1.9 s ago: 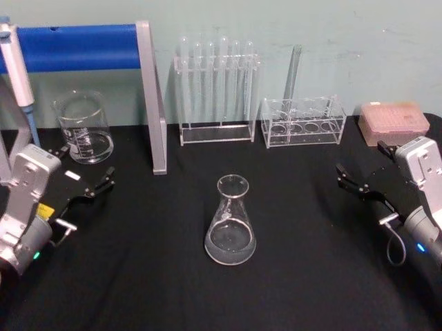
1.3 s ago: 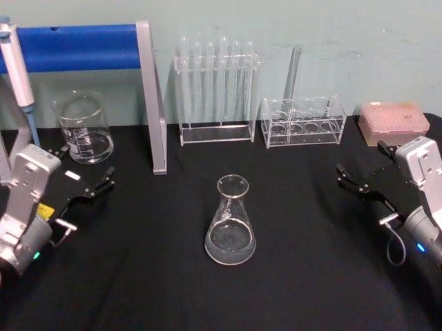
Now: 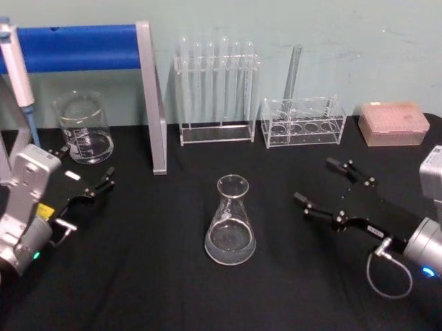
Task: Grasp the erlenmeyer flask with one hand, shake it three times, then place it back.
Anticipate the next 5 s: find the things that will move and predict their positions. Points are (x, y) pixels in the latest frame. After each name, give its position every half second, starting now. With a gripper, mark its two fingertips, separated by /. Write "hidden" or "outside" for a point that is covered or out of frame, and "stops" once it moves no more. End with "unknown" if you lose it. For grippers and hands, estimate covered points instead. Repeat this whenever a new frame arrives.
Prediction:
robot's right gripper: (301, 197)/(332, 164) (276, 220)/(301, 184) (259, 227)/(282, 192) (243, 224)/(264, 189) (229, 217)/(250, 183) (222, 212)/(243, 179) (220, 213)/(240, 179) (221, 214)/(241, 180) (221, 214)/(241, 179) (222, 212)/(240, 181) (226, 204)/(235, 188)

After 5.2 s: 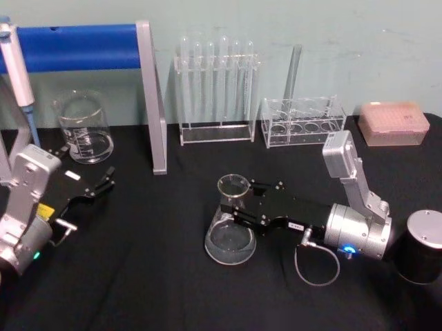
glass erlenmeyer flask: (231, 222) (234, 205) (262, 183) (306, 157) (333, 139) (294, 150) (276, 154) (259, 159) (310, 146) (344, 138) (280, 156)
robot's right gripper: (226, 203)/(235, 188) (228, 196)/(237, 181) (261, 137)/(276, 125) (314, 114)/(333, 105) (346, 114)/(366, 107) (296, 126)/(313, 115) (204, 169)/(217, 151) (221, 154)/(234, 138) (319, 115)/(337, 107) (364, 114)/(384, 107) (281, 128)/(298, 118)

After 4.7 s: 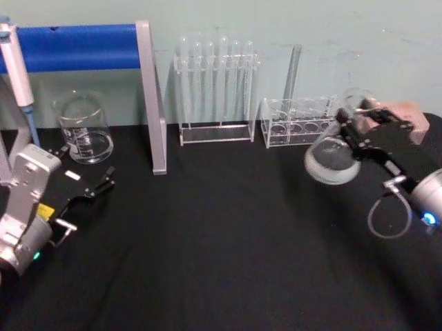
glass erlenmeyer flask: (340, 139) (240, 168) (201, 181) (262, 154) (319, 146) (354, 140) (275, 159) (222, 172) (276, 161) (331, 149) (337, 143)
robot's right gripper: (339, 116)/(358, 109) (237, 144)/(252, 130) (198, 160)/(211, 144) (264, 130)/(280, 118) (370, 118)/(390, 112) (357, 116)/(376, 110) (255, 134)/(270, 123) (208, 152)/(221, 137) (270, 126)/(287, 115) (358, 118)/(377, 112) (341, 119)/(360, 112)

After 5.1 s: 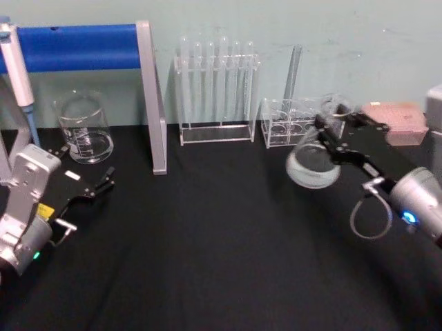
glass erlenmeyer flask: (320, 143) (263, 159) (250, 165) (237, 171) (234, 184) (233, 199) (234, 210) (235, 215) stops
robot's right gripper: (320, 121)/(338, 112) (237, 141)/(252, 128) (230, 144)/(244, 131) (232, 149)/(246, 136) (229, 163)/(242, 150) (228, 180)/(240, 166) (229, 190)/(240, 176) (229, 195)/(240, 181) stops

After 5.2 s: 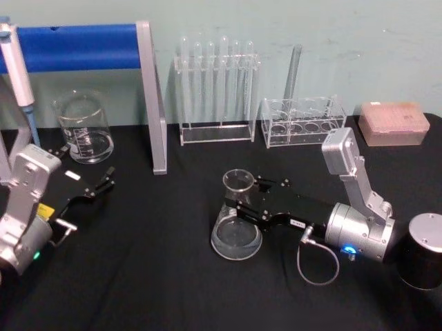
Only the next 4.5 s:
robot's right gripper: (231, 198)/(242, 183) (231, 198)/(242, 183) (226, 205)/(246, 177) (225, 207)/(248, 175) (229, 207)/(253, 175) (247, 216)/(270, 182) (285, 209)/(313, 178) (297, 178)/(332, 159) (279, 173)/(313, 157) (273, 172)/(307, 157)

